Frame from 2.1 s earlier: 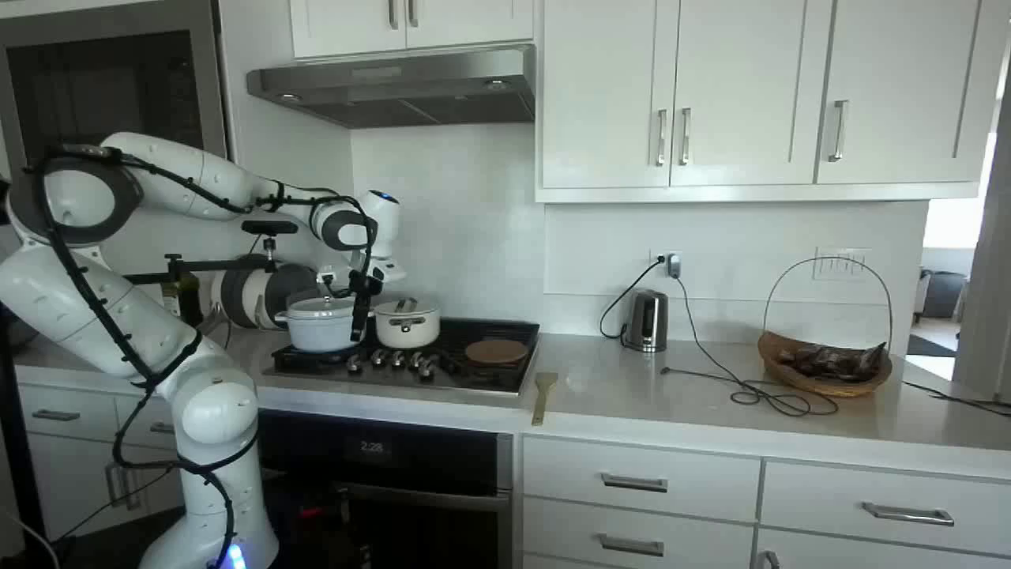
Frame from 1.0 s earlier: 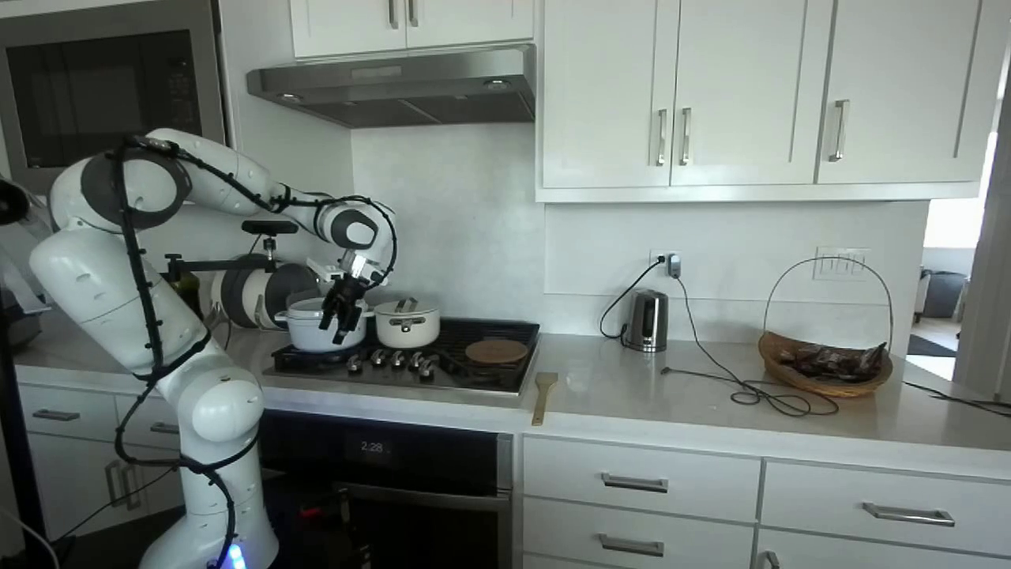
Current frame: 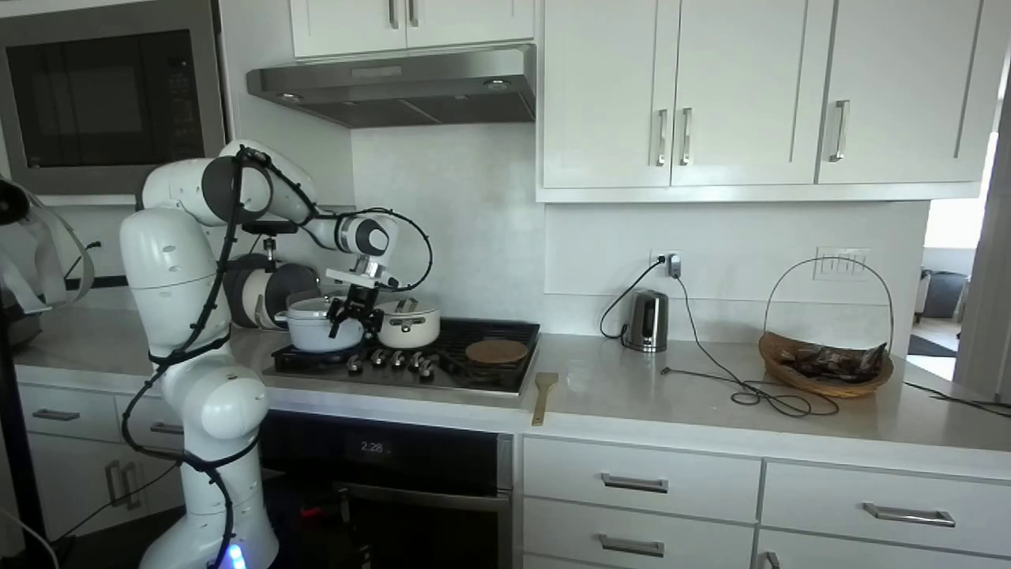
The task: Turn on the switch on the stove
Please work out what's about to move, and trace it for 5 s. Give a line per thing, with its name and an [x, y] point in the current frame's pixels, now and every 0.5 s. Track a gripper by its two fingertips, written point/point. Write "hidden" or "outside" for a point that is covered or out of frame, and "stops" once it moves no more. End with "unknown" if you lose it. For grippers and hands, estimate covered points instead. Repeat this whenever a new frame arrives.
gripper: [362, 346]/[334, 338] [363, 348]/[334, 341] [359, 346]/[329, 343] [361, 350]/[331, 349] [365, 351]/[336, 352] [369, 354]/[340, 354] [371, 355]/[343, 355] [368, 360]/[347, 360] stops

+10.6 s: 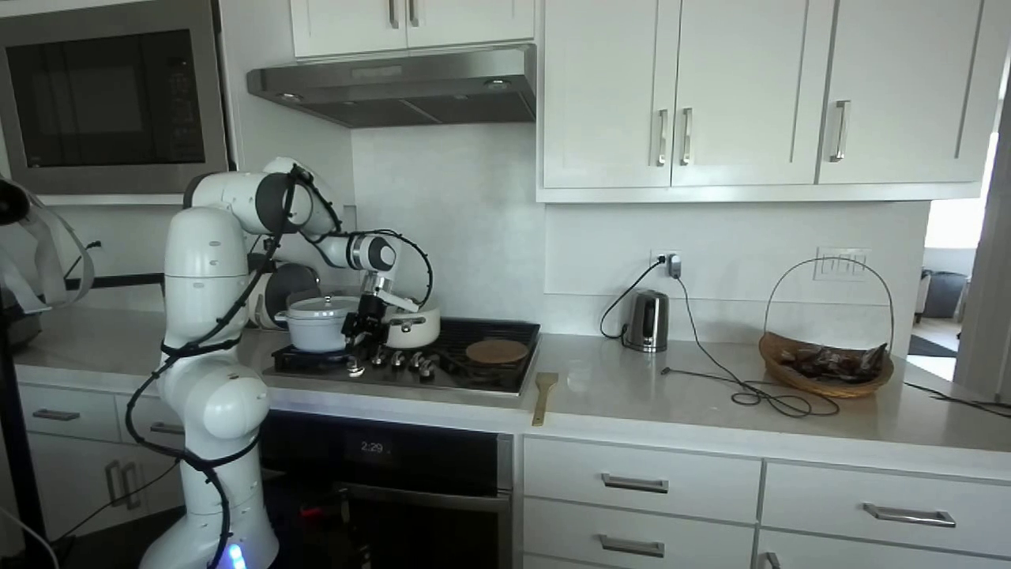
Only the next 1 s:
gripper: [372, 357]/[350, 353] [358, 335]/[333, 332] [351, 318]/[320, 315]

